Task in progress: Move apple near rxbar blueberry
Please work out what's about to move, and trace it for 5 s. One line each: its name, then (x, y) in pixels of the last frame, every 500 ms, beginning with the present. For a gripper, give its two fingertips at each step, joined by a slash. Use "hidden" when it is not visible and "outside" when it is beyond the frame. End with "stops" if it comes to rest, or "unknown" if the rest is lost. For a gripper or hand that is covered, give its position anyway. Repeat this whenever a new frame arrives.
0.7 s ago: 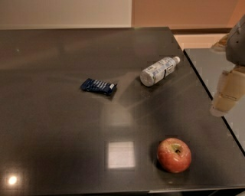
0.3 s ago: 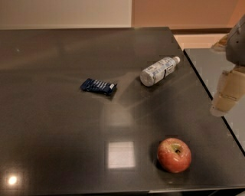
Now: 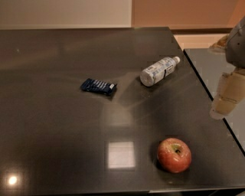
red apple: (174, 155) (174, 155) (174, 155) (174, 155) (174, 155) (174, 155) (176, 157) (173, 152) (159, 132) (143, 112) (129, 96)
robot gripper: (209, 50)/(214, 117) (194, 60)/(209, 133) (177, 79)/(204, 159) (164, 100)/(199, 181) (161, 114)/(195, 188) (158, 127)/(192, 194) (159, 136)/(185, 188) (157, 134)/(174, 174) (144, 114)/(158, 154) (130, 94)/(140, 132) (118, 80)/(125, 113)

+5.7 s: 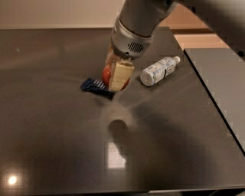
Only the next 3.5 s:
red apple: (116, 78) (116, 76) (117, 73) (119, 73) (120, 75) (120, 76) stops
robot gripper: (107, 65)/(112, 91) (109, 65)/(113, 88) (110, 64)/(114, 84) (113, 64)/(116, 83) (114, 66)/(116, 84) (114, 67)/(117, 85) stops

